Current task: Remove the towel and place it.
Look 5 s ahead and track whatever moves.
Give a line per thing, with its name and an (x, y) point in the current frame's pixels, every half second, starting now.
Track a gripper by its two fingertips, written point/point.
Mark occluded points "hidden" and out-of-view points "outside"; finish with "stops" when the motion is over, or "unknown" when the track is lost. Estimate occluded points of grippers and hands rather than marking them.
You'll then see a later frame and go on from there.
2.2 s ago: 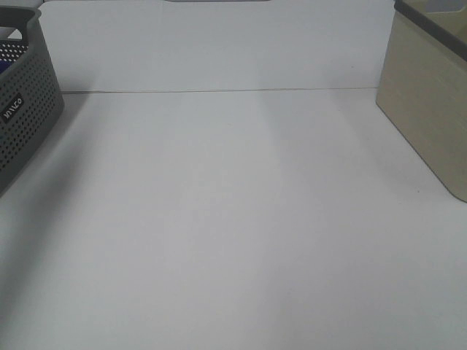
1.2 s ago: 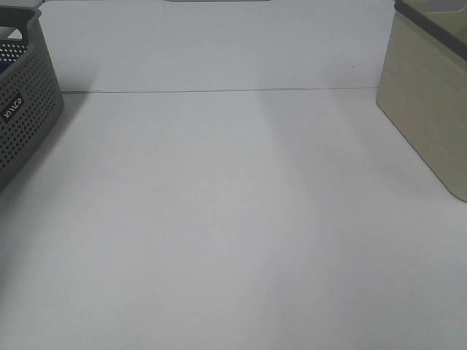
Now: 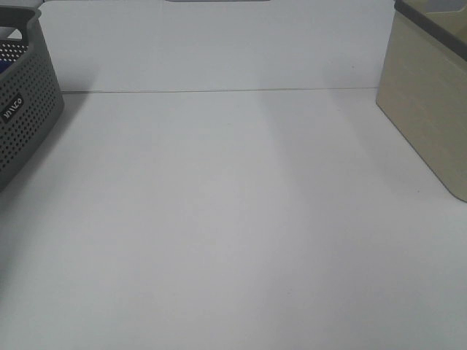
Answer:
blue towel: (4, 66) (4, 66) (8, 62) (13, 57) (18, 52) (50, 56) (73, 60) (95, 63) (96, 67) (98, 71) (99, 74)
right gripper: outside outside outside outside outside outside (369, 107)/(343, 155) (275, 102)/(267, 129) (230, 95)/(219, 123) (185, 87)/(171, 117) (154, 89)/(142, 111)

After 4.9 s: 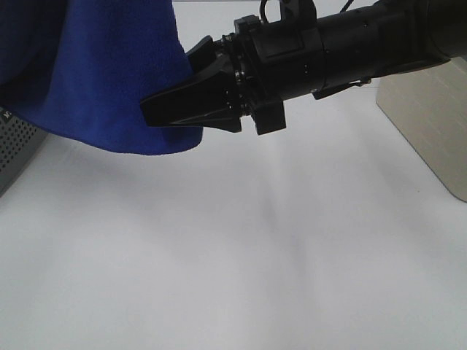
blue towel: (98, 74) (101, 75) (107, 74) (126, 53) (168, 55) (291, 106) (288, 79) (256, 79) (258, 81) (248, 74) (222, 61)
right gripper: (157, 86)/(142, 114) (148, 99)/(143, 104) (161, 103)/(159, 107) (209, 63)/(207, 69) outside outside outside outside outside outside outside

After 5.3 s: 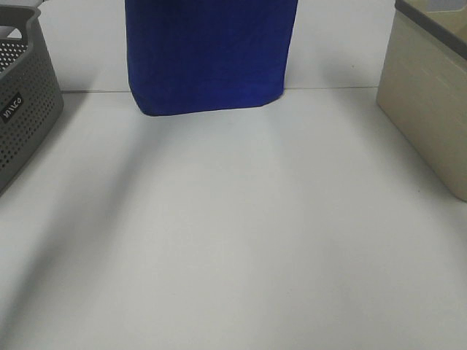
blue towel: (209, 54) (204, 54) (217, 56) (225, 56) (222, 56) (228, 67) (227, 75) (223, 81) (221, 84) (197, 71) (196, 48)

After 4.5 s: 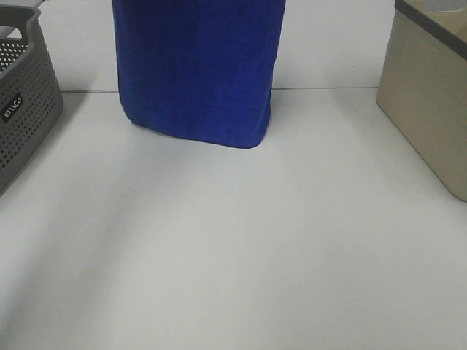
blue towel: (198, 69) (196, 47) (201, 57) (205, 68) (208, 71) (217, 115) (222, 175) (220, 223) (220, 251) stops

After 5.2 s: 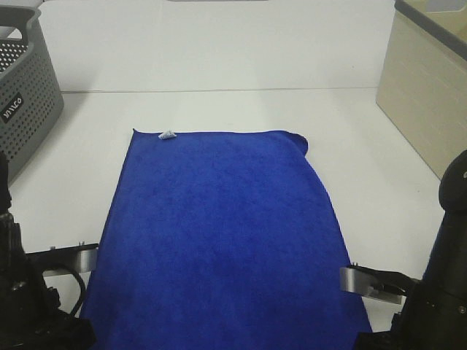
left gripper: outside outside outside outside (33, 330)/(82, 338) (34, 253)/(82, 264) (40, 165)/(84, 177) (52, 143)/(89, 145) (75, 144)/(109, 143) (98, 145)/(130, 142) (107, 145)/(137, 141)
right gripper: outside outside outside outside (423, 319)/(371, 327) (402, 231)/(352, 235) (383, 137)/(337, 135) (389, 125)/(346, 116) (366, 133)/(328, 124) (343, 140)/(309, 132) (333, 145)/(301, 137)

